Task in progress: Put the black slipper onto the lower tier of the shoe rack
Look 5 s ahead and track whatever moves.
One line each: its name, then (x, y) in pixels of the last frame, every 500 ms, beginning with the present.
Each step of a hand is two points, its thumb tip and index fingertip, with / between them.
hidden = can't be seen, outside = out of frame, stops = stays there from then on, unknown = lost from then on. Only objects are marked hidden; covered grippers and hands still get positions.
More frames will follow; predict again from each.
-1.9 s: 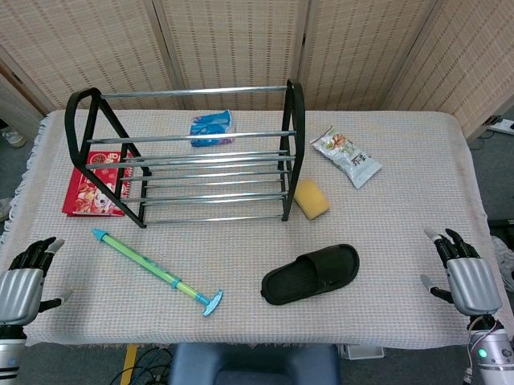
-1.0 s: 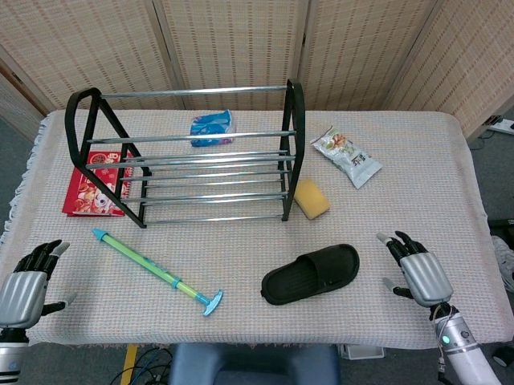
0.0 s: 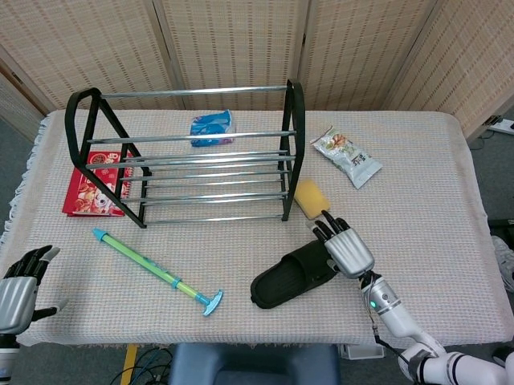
black slipper: (296, 274) (280, 276) (279, 276) (286, 278) (288, 278) (288, 278) (270, 275) (249, 273) (234, 272) stops
left hand: (67, 301)/(59, 249) (63, 301)/(53, 250) (66, 301)/(57, 250) (68, 303)/(61, 251) (74, 302)/(68, 250) (76, 302)/(70, 251) (72, 304)/(66, 252) (67, 306)/(60, 253) (66, 305)/(58, 253) (78, 300)/(76, 248) (112, 289)/(123, 245)
right hand: (328, 261)/(308, 224) (298, 258)/(279, 226) (275, 288)/(253, 274) (281, 293)/(265, 286) (296, 285)/(279, 275) (300, 270)/(282, 253) (281, 264)/(262, 247) (255, 258)/(236, 242) (238, 251)/(216, 231) (257, 255)/(232, 236) (338, 278)/(311, 249)

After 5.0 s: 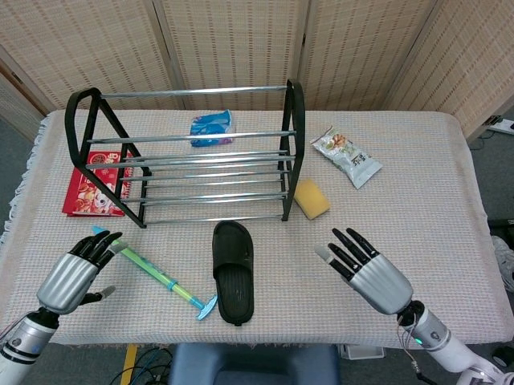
left hand: (114, 288)/(126, 245) (154, 287)/(178, 253) (177, 289)/(210, 265) (201, 290)/(230, 281) (221, 293)/(252, 286) (227, 299)/(260, 292) (227, 303)/(260, 296) (227, 304)/(260, 298) (226, 304)/(260, 301) (224, 303)/(260, 299) (218, 301)/(256, 294)
right hand: (344, 279)/(316, 249) (409, 280)/(403, 235) (436, 276)/(445, 225) (442, 276)/(453, 225) (448, 277)/(463, 225) (455, 279)/(472, 228) (459, 282)/(480, 231) (461, 282)/(485, 232) (464, 282)/(489, 231) stops

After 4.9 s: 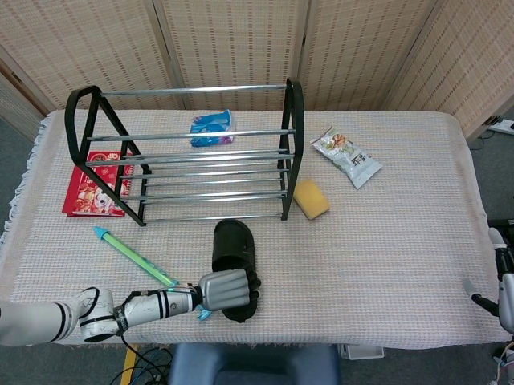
black slipper: (234, 269) (231, 263) (230, 240) (230, 214) (222, 204) (217, 201) (217, 201) (214, 196) (211, 191) stops
left hand: (219, 301)/(257, 294) (215, 300)/(253, 292) (217, 276)/(254, 268) (218, 246)/(253, 242) (214, 235)/(246, 228) (216, 238)/(243, 233) (221, 243)/(244, 242) (218, 241)/(241, 240) (211, 238)/(234, 237) (202, 245)/(224, 241) (161, 257)/(176, 243)
right hand: (464, 280)/(491, 229) (463, 278)/(490, 228) (466, 278)/(493, 228) (469, 280)/(498, 231) (470, 281)/(499, 232) (469, 282)/(498, 233) (470, 284)/(500, 234) (471, 283)/(501, 233) (470, 282)/(500, 233) (471, 281)/(501, 232) (463, 278)/(488, 228)

